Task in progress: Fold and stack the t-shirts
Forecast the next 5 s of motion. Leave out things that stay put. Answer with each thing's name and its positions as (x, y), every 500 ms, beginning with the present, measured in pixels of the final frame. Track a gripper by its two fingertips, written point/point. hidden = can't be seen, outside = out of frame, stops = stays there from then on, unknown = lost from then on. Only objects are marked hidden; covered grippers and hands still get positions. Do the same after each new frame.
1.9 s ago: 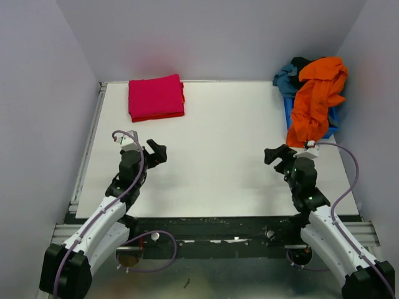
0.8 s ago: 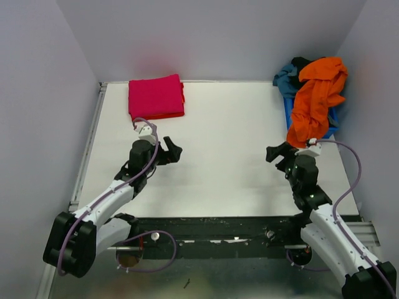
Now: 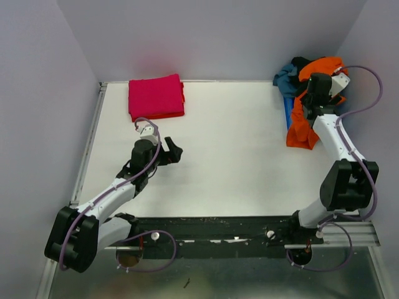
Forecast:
orange t-shirt: (316, 102) (315, 102) (309, 102) (215, 105) (204, 139) (197, 159) (197, 159) (197, 157) stops
robot's left gripper: (165, 151)/(182, 150) (166, 152)/(182, 150) (166, 152)/(182, 150) (165, 151)/(182, 150) (155, 151)/(172, 150) (158, 155)/(175, 152) (158, 153)/(175, 151) (159, 154)/(174, 153) (155, 157)/(171, 154) (159, 154)/(174, 151) (165, 142)/(165, 142)
robot's right gripper: (304, 93)/(319, 106) (321, 95)/(321, 96) (311, 84)/(311, 84) (257, 67)/(258, 67) (239, 140)/(253, 140) (208, 163)/(218, 159) (203, 162)/(204, 161) (169, 127)/(179, 122) (197, 152)/(205, 149) (208, 164)/(215, 162) (190, 181)/(200, 175)

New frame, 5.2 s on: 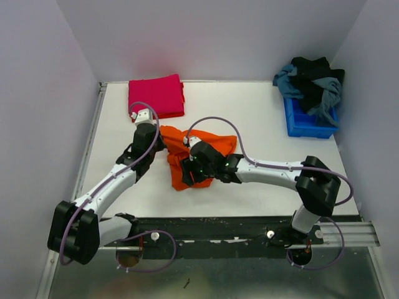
orange t-shirt: (197, 155) (197, 151) (196, 144) (202, 145) (201, 162) (203, 162) (206, 153) (210, 143) (217, 100) (209, 120) (212, 130)
robot's left gripper: (162, 137)/(162, 137) (163, 131)/(163, 131) (162, 106)/(162, 106) (147, 121)/(147, 121) (148, 146)/(148, 146) (148, 144)/(148, 144) (148, 144)/(148, 144) (153, 106)/(153, 106) (140, 57)/(140, 57) (122, 52)/(122, 52) (152, 29)/(152, 29)
robot's right gripper: (183, 180)/(194, 173) (192, 181)/(194, 179) (224, 158)/(224, 158) (243, 152)/(251, 150) (221, 178)/(231, 175) (224, 189)/(232, 187) (230, 181)/(230, 181) (261, 114)/(261, 114) (303, 68)/(303, 68) (306, 88)/(306, 88) (302, 50)/(302, 50)

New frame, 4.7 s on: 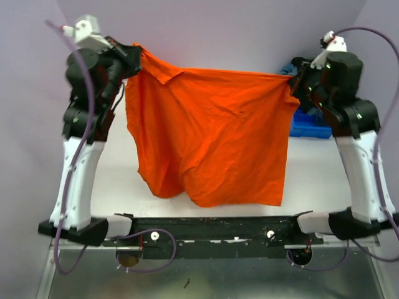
orange t-shirt: (209, 131) (213, 130) (218, 129) (219, 136) (218, 144) stops
folded pink and red shirt stack: hidden hidden (156, 98) (156, 98) (156, 98) (156, 98) (156, 98) (154, 97) (145, 97) (138, 98) (138, 98)
robot's left gripper: (138, 46)/(138, 46) (145, 20)/(145, 20) (154, 131)/(154, 131) (152, 164)/(157, 161) (150, 147)/(164, 141) (172, 109)/(172, 109) (187, 97)/(187, 97) (177, 106)/(177, 106) (164, 112)/(164, 112) (154, 119)/(158, 116) (184, 103)/(192, 102)
robot's right gripper: (291, 80)/(291, 80) (313, 51)/(313, 51) (277, 134)/(277, 134) (259, 162)/(271, 167) (265, 149)/(272, 152) (259, 146)/(259, 146) (256, 143)/(256, 143) stops

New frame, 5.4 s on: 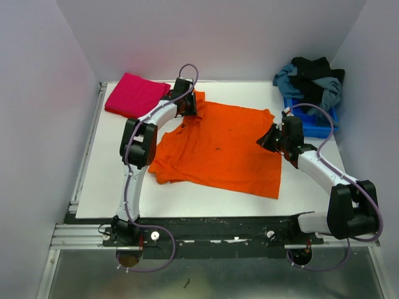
robot's left gripper: (192, 114)/(196, 114) (182, 108)/(182, 108) (158, 103)/(158, 103) (151, 111)/(159, 107) (153, 115)/(163, 109) (159, 140)/(169, 135) (163, 143)/(173, 138) (166, 147)/(176, 142) (164, 147)/(174, 142) (164, 148)/(174, 143) (160, 144)/(171, 139)
robot's right gripper: (258, 141)/(258, 141) (260, 144)/(260, 144) (267, 150)/(267, 150) (272, 154)/(273, 155) (273, 110)/(278, 113) (277, 111)/(279, 112) (274, 110)/(278, 111) (271, 116)/(275, 117) (276, 120)/(276, 120) (286, 107)/(286, 107) (281, 103)/(287, 104)

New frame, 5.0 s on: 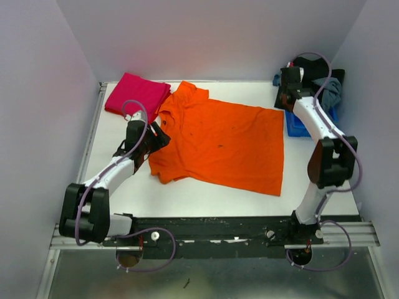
robot's left gripper: (158, 143)/(169, 138) (143, 154)/(154, 148) (143, 159)/(153, 152) (145, 160)/(155, 153) (146, 160)/(156, 153) (146, 160)/(156, 153) (148, 164)/(158, 158) (150, 171)/(157, 165) (159, 176)/(162, 173) (162, 155)/(162, 155) (159, 165)/(164, 161)
robot's right gripper: (279, 106)/(284, 107) (276, 167)/(276, 167) (276, 184)/(277, 184) (277, 193)/(279, 195) (275, 191)/(279, 194) (276, 196)/(277, 196) (282, 190)/(282, 190) (282, 187)/(282, 187) (281, 186)/(281, 186) (282, 184)/(282, 184) (268, 175)/(275, 180)

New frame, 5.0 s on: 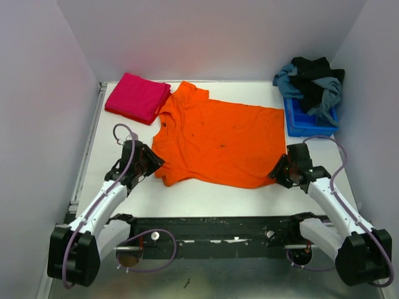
robot's left gripper: (159, 165)/(164, 161) (157, 173)/(164, 169) (152, 169)/(161, 162) (127, 144)/(135, 136) (126, 146)/(133, 138) (127, 148)/(134, 140) (129, 151)/(136, 143) (134, 157)/(140, 149) (130, 151)/(138, 143) (129, 151)/(137, 143) (145, 156)/(152, 148)
robot's right gripper: (268, 176)/(276, 181) (263, 166)/(271, 169) (215, 174)/(223, 173) (170, 175)/(177, 170) (161, 176)/(168, 170) (166, 178)/(172, 172) (177, 159)/(182, 155) (182, 161)/(191, 155) (166, 164)/(175, 155) (175, 160)/(180, 154) (187, 157)/(187, 157)

